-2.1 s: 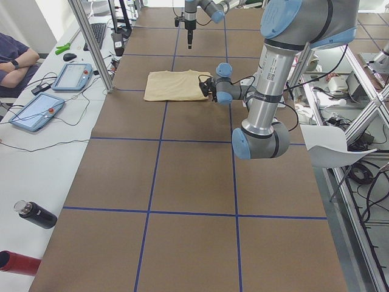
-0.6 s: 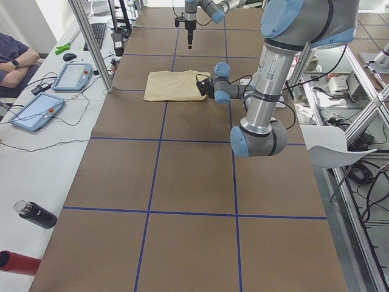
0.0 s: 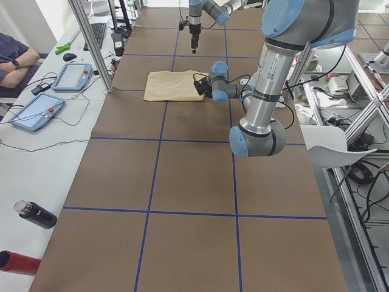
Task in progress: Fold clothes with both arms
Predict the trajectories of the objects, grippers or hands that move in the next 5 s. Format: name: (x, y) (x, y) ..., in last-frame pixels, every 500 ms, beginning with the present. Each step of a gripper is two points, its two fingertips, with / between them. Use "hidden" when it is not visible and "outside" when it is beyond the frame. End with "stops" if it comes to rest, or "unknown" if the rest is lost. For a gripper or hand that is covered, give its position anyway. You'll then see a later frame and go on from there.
pale yellow shirt: (177, 86) (177, 86) (177, 86) (177, 86) (177, 86) (177, 86) (177, 86) (178, 86) (182, 86) (187, 86) (187, 86)
robot's left gripper: (204, 95)/(204, 94) (203, 95)/(203, 94) (203, 94)/(202, 94) (202, 93)/(201, 92) (201, 93)/(201, 93) (201, 93)/(201, 93) (201, 93)/(201, 93) (201, 93)/(201, 93) (204, 90)/(203, 90) (217, 87)/(217, 87) (223, 86)/(223, 86)
robot's right gripper: (195, 54)/(197, 48) (201, 66)/(207, 61) (205, 74)/(212, 68) (205, 79)/(213, 73) (207, 80)/(214, 74) (208, 80)/(214, 76) (211, 79)/(211, 79) (209, 77)/(210, 77) (211, 72)/(211, 72) (217, 70)/(217, 70) (220, 68)/(220, 68)

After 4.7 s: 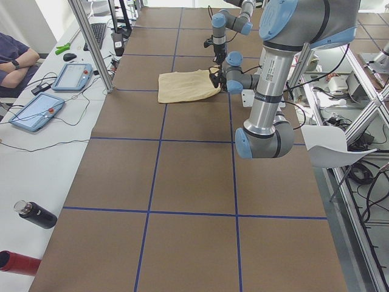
pale yellow shirt: (189, 86) (186, 86) (184, 87) (181, 87) (178, 87) (177, 88) stops
robot's left gripper: (221, 89)/(220, 88) (223, 82)/(223, 82) (205, 77)/(205, 77) (180, 79)/(180, 79) (169, 86)/(169, 86) (166, 88)/(166, 88) (164, 91)/(163, 91) (163, 93)/(161, 88) (163, 99)/(159, 86) (164, 103)/(161, 89) (163, 106)/(160, 92)
robot's right gripper: (220, 69)/(220, 69) (215, 66)/(215, 66) (199, 62)/(199, 62) (181, 60)/(181, 60) (168, 67)/(169, 67) (165, 70)/(166, 70) (165, 71)/(165, 71) (164, 72)/(166, 71) (162, 72)/(170, 69) (173, 80)/(179, 74) (177, 87)/(179, 79)

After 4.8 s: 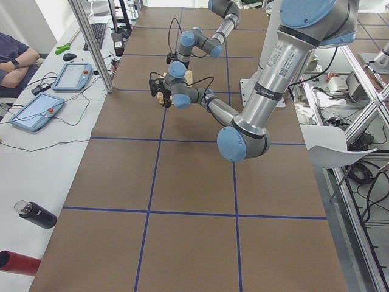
robot's left gripper: (164, 105)/(160, 92) (162, 107)/(159, 93) (162, 108)/(159, 94) (161, 109)/(158, 95) (159, 114)/(158, 99) (150, 135)/(152, 119) (130, 162)/(138, 146) (121, 183)/(132, 166) (130, 199)/(140, 181) (143, 213)/(155, 196) (165, 205)/(173, 185)
robot's right gripper: (178, 86)/(180, 78) (174, 90)/(176, 81) (161, 87)/(164, 79) (152, 86)/(155, 78) (154, 73)/(157, 66) (164, 47)/(165, 39) (177, 24)/(176, 17) (182, 10)/(180, 4) (187, 10)/(186, 5) (190, 9)/(189, 2) (193, 11)/(192, 6)

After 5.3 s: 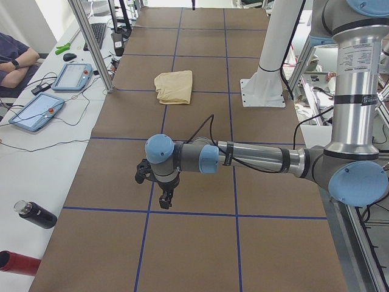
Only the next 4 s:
robot's left gripper: (169, 205)/(176, 184) (166, 208)/(173, 187) stops
robot's right gripper: (194, 11)/(194, 5) (196, 8)/(195, 3) (195, 3)/outside stops

